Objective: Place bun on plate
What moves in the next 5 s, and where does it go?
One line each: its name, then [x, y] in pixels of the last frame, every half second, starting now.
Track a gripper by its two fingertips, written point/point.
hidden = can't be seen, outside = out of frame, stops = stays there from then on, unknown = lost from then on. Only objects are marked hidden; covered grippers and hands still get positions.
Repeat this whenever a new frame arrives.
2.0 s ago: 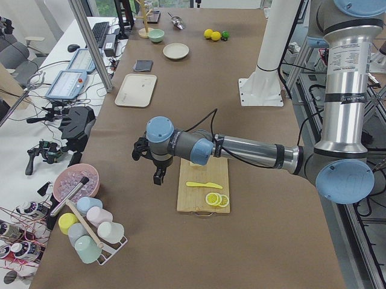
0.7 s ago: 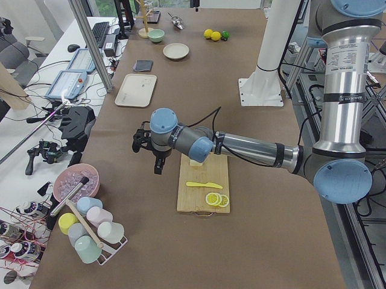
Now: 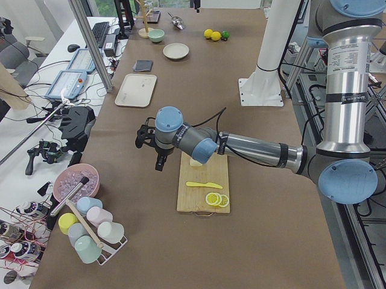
round cream plate: [176, 51] [176, 51] [176, 51] [176, 51] [176, 51] [176, 51] [176, 51] [176, 52] [177, 52] [185, 67] [194, 82]
robot's left gripper: [160, 167]/[165, 151] [164, 172]/[170, 153] [165, 171]/[171, 153] [164, 172]/[170, 154] [164, 172]/[170, 154] [163, 172]/[170, 154] [164, 172]/[170, 154] [164, 172]/[170, 155] [164, 172]/[170, 155] [171, 155]/[173, 138] [183, 154]/[184, 139]
robot's right gripper: [199, 11]/[197, 8] [199, 12]/[197, 9] [195, 13]/[193, 10] [186, 26]/[184, 22] [183, 37]/[180, 33] [178, 41]/[177, 37] [178, 43]/[178, 39] [179, 45]/[180, 42] [179, 45]/[179, 45] [183, 53]/[183, 53] [198, 74]/[198, 74]

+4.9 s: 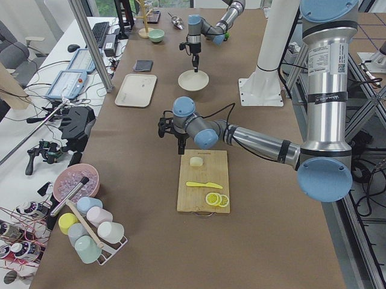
round cream plate: [193, 80] [200, 88] stops
small pale bun: [196, 161] [196, 161] [196, 157] [195, 152] [195, 147] [187, 124] [191, 95] [200, 83] [202, 85] [203, 88] [203, 89]
robot's left gripper: [180, 152]/[182, 136] [192, 165]/[193, 150] [195, 172]/[197, 158] [197, 165]/[198, 156] [196, 151]/[196, 149] [187, 122]/[187, 121] [190, 96]/[190, 94] [199, 86]/[199, 85] [205, 89]/[205, 88] [205, 91]/[205, 88] [204, 93]/[203, 88]
robot's right gripper: [195, 71]/[195, 70] [203, 80]/[203, 80] [202, 80]/[203, 78] [199, 78]/[202, 74] [199, 78]/[202, 74] [192, 63]/[195, 60] [188, 46]/[190, 43] [191, 33]/[191, 30] [192, 28]/[193, 25] stops

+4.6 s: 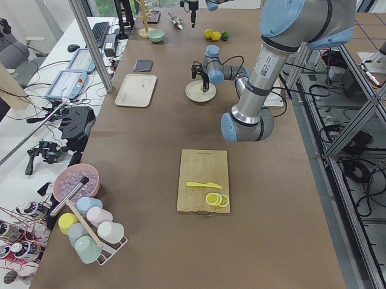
robot's left gripper: [204, 92]/[204, 88] [203, 93]/[203, 88] [200, 91]/[200, 83] [189, 90]/[191, 78] [170, 114]/[176, 102] [174, 155]/[181, 140] [175, 181]/[183, 164] [174, 193]/[181, 174] [173, 204]/[181, 184] stops
robot's right gripper: [194, 27]/[195, 24] [194, 27]/[195, 24] [194, 26]/[195, 23] [193, 20]/[193, 17] [193, 14]/[192, 11] [194, 7]/[193, 3] stops

